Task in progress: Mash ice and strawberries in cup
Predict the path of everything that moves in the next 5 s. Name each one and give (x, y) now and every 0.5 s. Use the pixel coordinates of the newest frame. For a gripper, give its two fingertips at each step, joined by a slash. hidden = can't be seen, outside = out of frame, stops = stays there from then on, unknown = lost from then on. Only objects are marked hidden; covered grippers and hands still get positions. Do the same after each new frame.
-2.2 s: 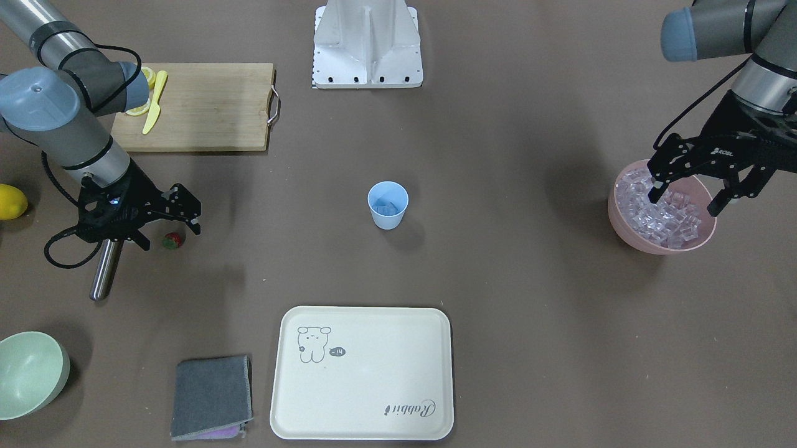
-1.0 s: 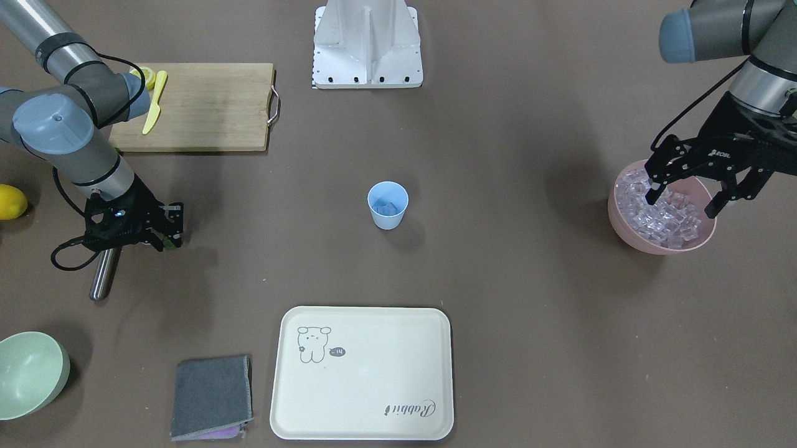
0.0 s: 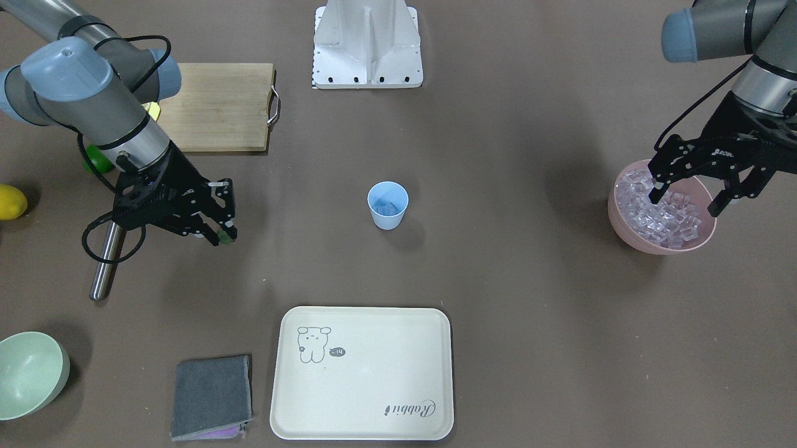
red strawberry: (224, 236) (295, 214) (366, 192) (385, 196) (392, 205) stops
robot's left gripper: (709, 213)/(654, 201) (713, 214)/(658, 204) (716, 217)/(661, 208) (716, 218)/(661, 208) (716, 219)/(661, 209) (712, 219)/(658, 209) (706, 220)/(651, 208) (681, 222)/(627, 208) (675, 226)/(622, 211) stops
robot's right gripper: (237, 237)/(222, 242) (357, 196)/(342, 203) (386, 186)/(372, 193) (395, 190)/(381, 196) (399, 186)/(373, 198) (360, 191)/(315, 208) (206, 227)/(154, 231) (130, 262)/(77, 262) (119, 283)/(69, 282) (120, 280)/(71, 279) (124, 275)/(76, 274)

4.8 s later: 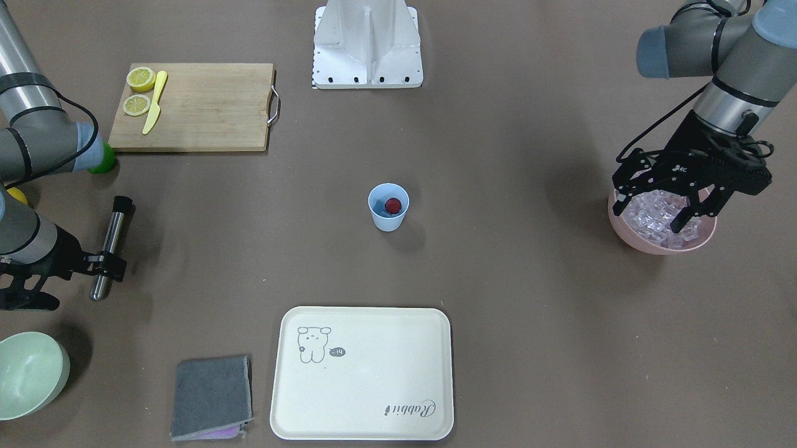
steel muddler with black tip: (111, 248) (111, 248) (112, 248) (123, 254) (134, 260) (152, 263) (274, 219) (382, 179) (397, 163) (396, 157) (389, 153)
robot's left gripper: (670, 229)/(617, 213) (670, 230)/(616, 213) (668, 230)/(614, 214) (666, 230)/(611, 212) (681, 231)/(626, 215) outside/(767, 222) outside outside outside outside outside
robot's right gripper: (120, 277)/(73, 276) (130, 273)/(84, 272) (119, 272)/(99, 272) (92, 282)/(77, 283) (74, 305)/(57, 308) (171, 287)/(151, 297) (344, 226)/(328, 241) (405, 176)/(392, 192) (418, 158)/(406, 172) (408, 149)/(397, 163) (397, 147)/(386, 161)

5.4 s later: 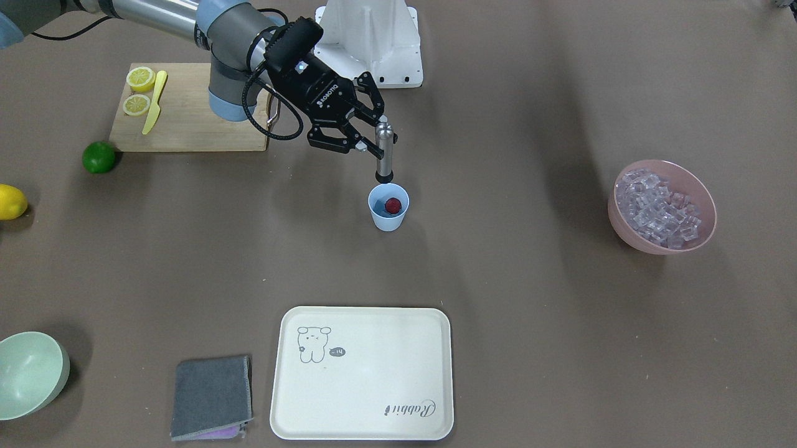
steel muddler with black tip: (385, 151) (389, 158) (392, 166) (391, 174) (390, 182) (394, 168) (399, 158) (407, 168) (407, 180) (401, 193) (396, 207)
robot's right gripper: (396, 145)/(384, 158) (399, 152)/(387, 165) (405, 160)/(393, 173) (404, 171)/(392, 183) (404, 180)/(392, 190) (407, 174)/(395, 184) (413, 151)/(401, 163) (421, 158)/(408, 170) (432, 186)/(418, 198) (413, 205)/(399, 216) (407, 213)/(394, 223)

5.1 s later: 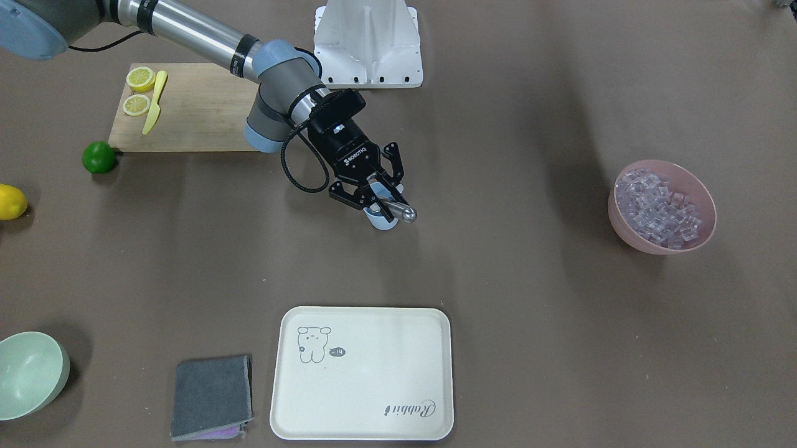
steel muddler with black tip: (395, 209) (400, 198) (407, 198) (414, 201) (420, 203) (421, 207) (422, 212) (407, 224) (296, 283) (184, 341) (108, 335)
robot's right gripper: (407, 213)/(394, 223) (417, 200)/(404, 211) (417, 203)/(403, 214) (421, 202)/(409, 212) (440, 209)/(427, 219) (436, 219)/(424, 229) (432, 226)/(420, 236) (442, 222)/(427, 233) (419, 246)/(401, 257) (232, 371)/(208, 381) (94, 378)/(72, 383)

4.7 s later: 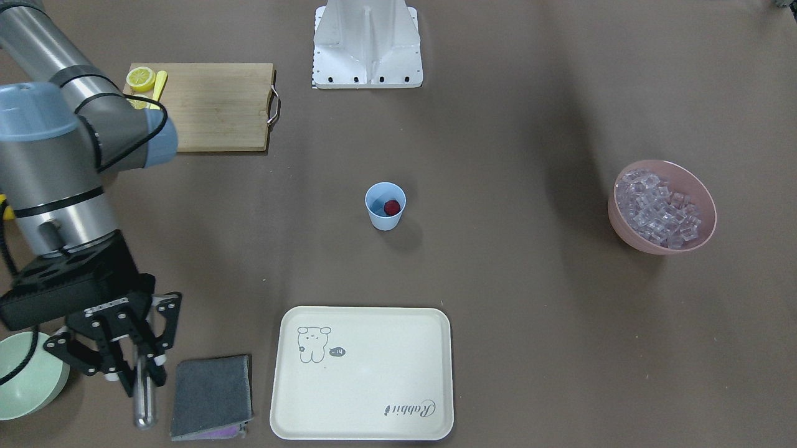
steel muddler with black tip: (147, 361) (88, 321) (35, 284) (58, 266) (78, 251) (86, 251) (93, 252) stops
robot's right gripper: (165, 385)/(141, 394) (75, 364)/(55, 367) (42, 317)/(24, 318) (52, 290)/(35, 291) (88, 281)/(72, 282) (94, 279)/(78, 280) (107, 278)/(70, 279) (66, 262)/(11, 262) outside outside outside

